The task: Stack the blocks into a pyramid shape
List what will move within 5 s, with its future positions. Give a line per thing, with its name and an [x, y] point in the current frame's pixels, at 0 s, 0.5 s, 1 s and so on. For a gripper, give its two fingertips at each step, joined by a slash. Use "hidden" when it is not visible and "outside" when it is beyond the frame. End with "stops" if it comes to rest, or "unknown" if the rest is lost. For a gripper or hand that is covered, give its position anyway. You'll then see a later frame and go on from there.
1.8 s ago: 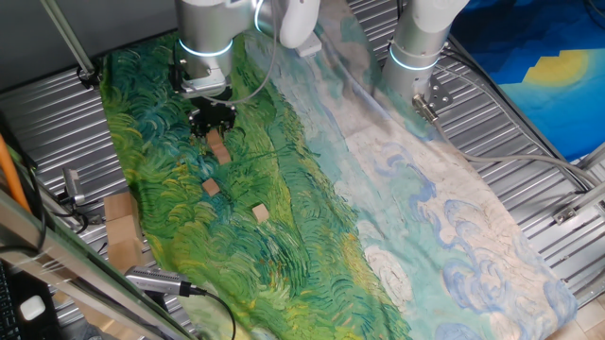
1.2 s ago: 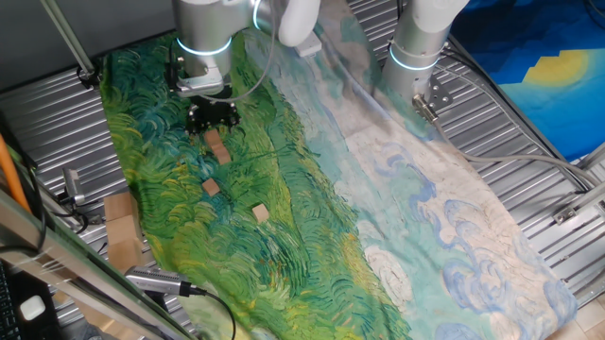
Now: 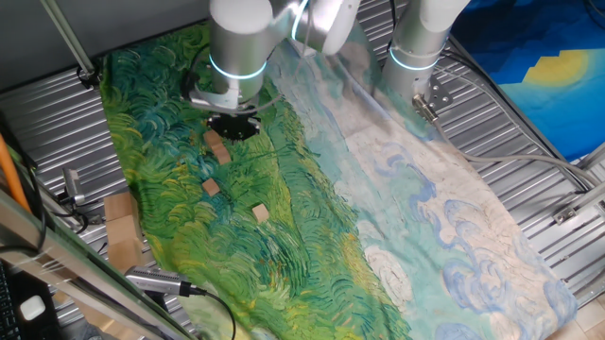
gripper: [236, 143]/[230, 142] [229, 139]/[229, 139] [215, 122]/[215, 122] [205, 117]/[205, 117] [202, 122]/[202, 122] [198, 125]/[198, 125] [199, 126]/[199, 126] [203, 130]/[203, 130] stops

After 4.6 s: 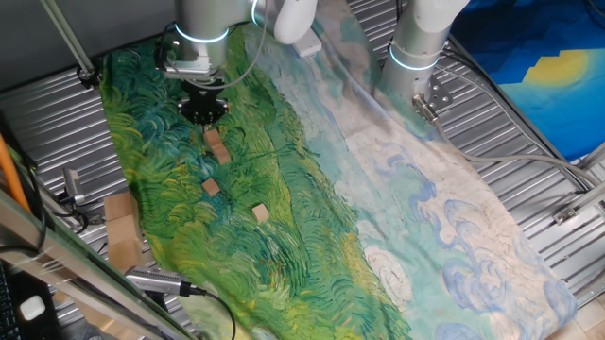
gripper: [204, 131]/[204, 131] [204, 131]/[204, 131] [199, 126]/[199, 126] [189, 124]/[189, 124] [190, 134]/[190, 134] [193, 143]/[193, 143] [197, 148]/[197, 148] [201, 146]/[201, 146] stops

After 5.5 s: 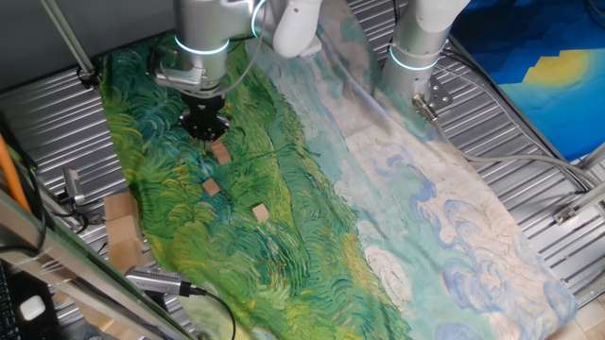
gripper: [206, 147]/[206, 147] [207, 148]/[207, 148] [209, 146]/[209, 146] [208, 146]/[208, 146] [200, 133]/[200, 133] [205, 123]/[205, 123] [206, 125]/[206, 125] [206, 127]/[206, 127] stops

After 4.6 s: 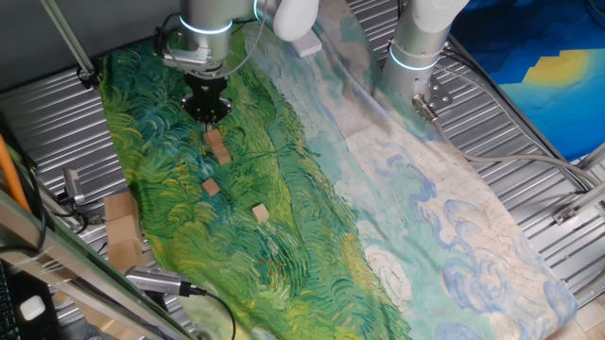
gripper: [207, 131]/[207, 131] [207, 130]/[207, 130] [207, 123]/[207, 123] [214, 128]/[214, 128] [233, 148]/[233, 148] [233, 149]/[233, 149] [232, 150]/[232, 150] [233, 149]/[233, 149] [233, 148]/[233, 148] [235, 152]/[234, 152] [258, 182]/[241, 182]

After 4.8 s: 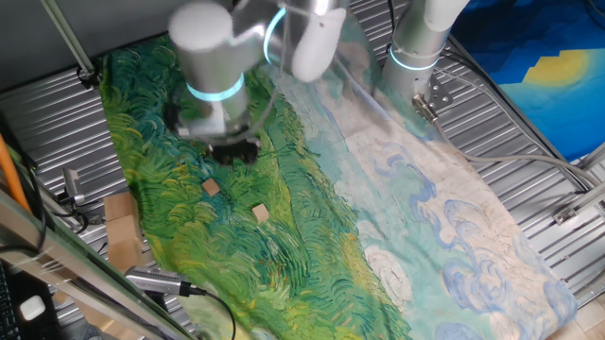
gripper: [244, 168]/[238, 169] [272, 191]/[245, 190] [279, 202]/[247, 202] [280, 210]/[248, 216] [276, 215]/[253, 221] [268, 212]/[253, 215] [267, 211]/[256, 213] stops

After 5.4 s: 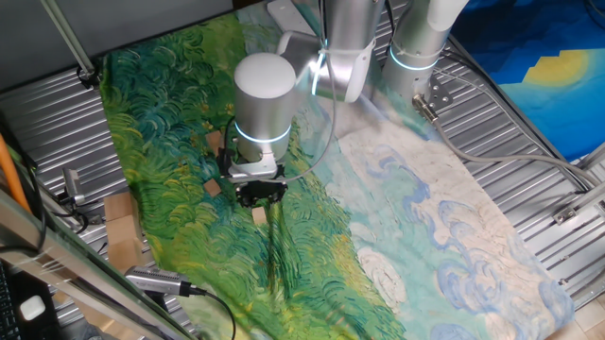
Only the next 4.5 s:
pale wooden block: [259, 215] [259, 215] [259, 215] [259, 215] [258, 215] [258, 215] [255, 212] [249, 196] [242, 170] [240, 150]
gripper: [268, 206]/[252, 208] [265, 200]/[249, 203] [260, 206]/[252, 207] [266, 210]/[249, 213] [266, 210]/[249, 212] [263, 211]/[252, 212] [259, 207]/[248, 208] [253, 197]/[242, 198] [246, 162]/[236, 165] [243, 144]/[233, 146]

